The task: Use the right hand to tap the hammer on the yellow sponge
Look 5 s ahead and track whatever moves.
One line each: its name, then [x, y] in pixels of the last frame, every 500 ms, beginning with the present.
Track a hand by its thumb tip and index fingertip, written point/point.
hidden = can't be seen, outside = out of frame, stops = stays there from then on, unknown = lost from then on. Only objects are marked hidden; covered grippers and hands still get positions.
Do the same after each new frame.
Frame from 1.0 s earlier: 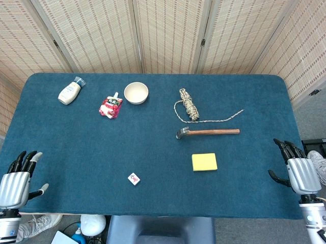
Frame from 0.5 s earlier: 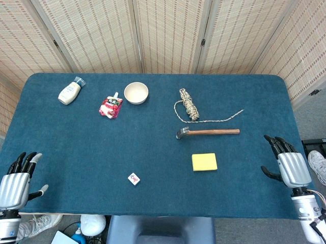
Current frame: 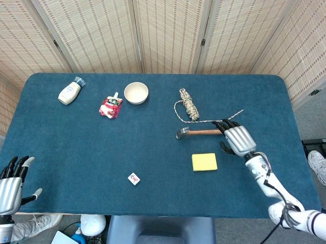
claw hammer with wooden handle: [206, 132] [206, 132] [206, 132] [206, 132] [206, 132] [207, 132] [207, 131] [213, 132] [220, 135] [221, 140] [230, 152]
left robot hand: [41, 189]/[34, 158] [35, 194]/[26, 162] [36, 194]/[27, 163] [38, 193]/[30, 162] [39, 193]/[31, 162] [39, 193]/[32, 162] [39, 194]/[32, 163] [40, 194]/[32, 163] [41, 194]/[34, 162] [42, 192]/[36, 160] [44, 191]/[39, 159]
right robot hand: [221, 142]/[212, 122] [198, 140]/[188, 116] [195, 138]/[187, 124] [196, 138]/[191, 126] [196, 137]/[191, 128] [196, 137]/[191, 128] [196, 136]/[191, 128] [199, 136]/[196, 129] [203, 138]/[200, 130] [203, 142]/[200, 135] [211, 156]/[207, 149]

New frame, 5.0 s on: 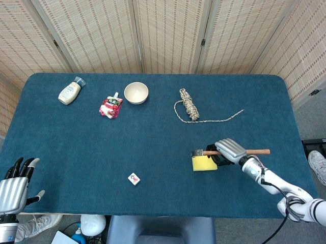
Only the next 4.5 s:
claw hammer with wooden handle: [230, 152] [239, 158] [242, 160] [238, 157] [239, 161] [237, 149] [210, 138] [197, 141] stops
left robot hand: [44, 191]/[39, 159] [46, 192]/[41, 159] [45, 194]/[41, 161] [45, 193]/[40, 161] [45, 194]/[41, 162] [47, 193]/[43, 160] [45, 193]/[41, 161] [44, 193]/[38, 160] [47, 188]/[40, 156] [51, 185]/[44, 154]
right robot hand: [211, 156]/[207, 149] [220, 161]/[217, 154] [223, 163]/[219, 156] [220, 160]/[216, 152] [222, 164]/[218, 156] [220, 151]/[216, 143] [195, 142]/[192, 134] [197, 143]/[190, 119] [230, 148]/[228, 119] [258, 160]/[262, 130]

